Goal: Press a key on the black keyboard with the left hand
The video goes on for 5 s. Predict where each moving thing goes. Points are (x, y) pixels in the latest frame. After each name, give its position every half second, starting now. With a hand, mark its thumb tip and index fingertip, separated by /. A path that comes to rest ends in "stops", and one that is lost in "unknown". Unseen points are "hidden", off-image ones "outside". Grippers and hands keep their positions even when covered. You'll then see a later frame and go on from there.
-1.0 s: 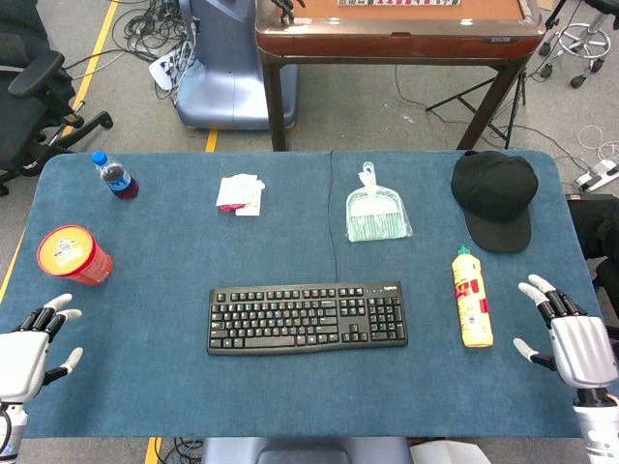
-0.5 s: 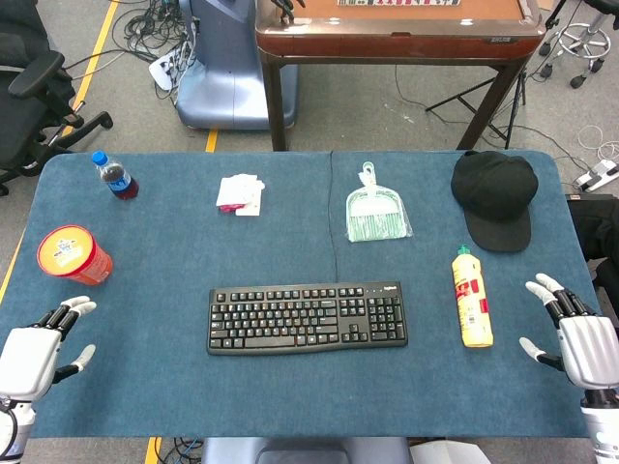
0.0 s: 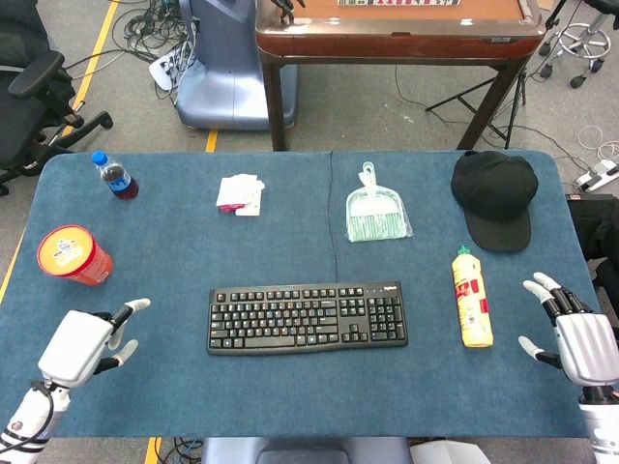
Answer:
left robot hand: (135, 342)/(149, 302) (184, 358)/(210, 317) (204, 365)/(237, 330) (213, 365)/(246, 331) (215, 370)/(249, 336) (215, 374)/(250, 339) (214, 376)/(248, 341) (207, 377)/(241, 343) stops

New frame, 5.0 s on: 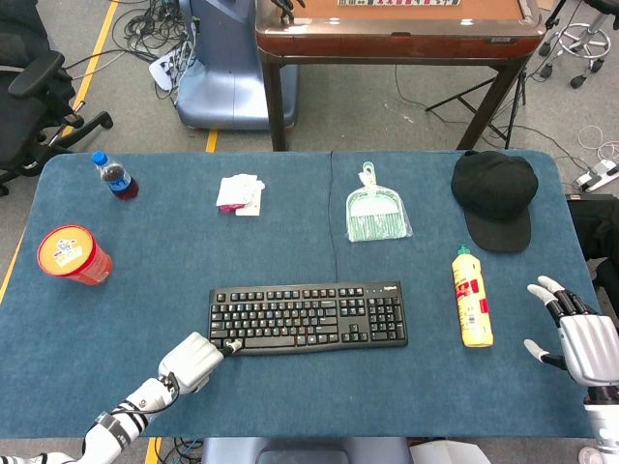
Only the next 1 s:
left robot hand: (207, 379)/(241, 344) (206, 359)/(233, 317) (137, 336)/(143, 289)
right robot hand: (526, 341)/(529, 287) (524, 339)/(528, 285) (511, 339)/(511, 284)

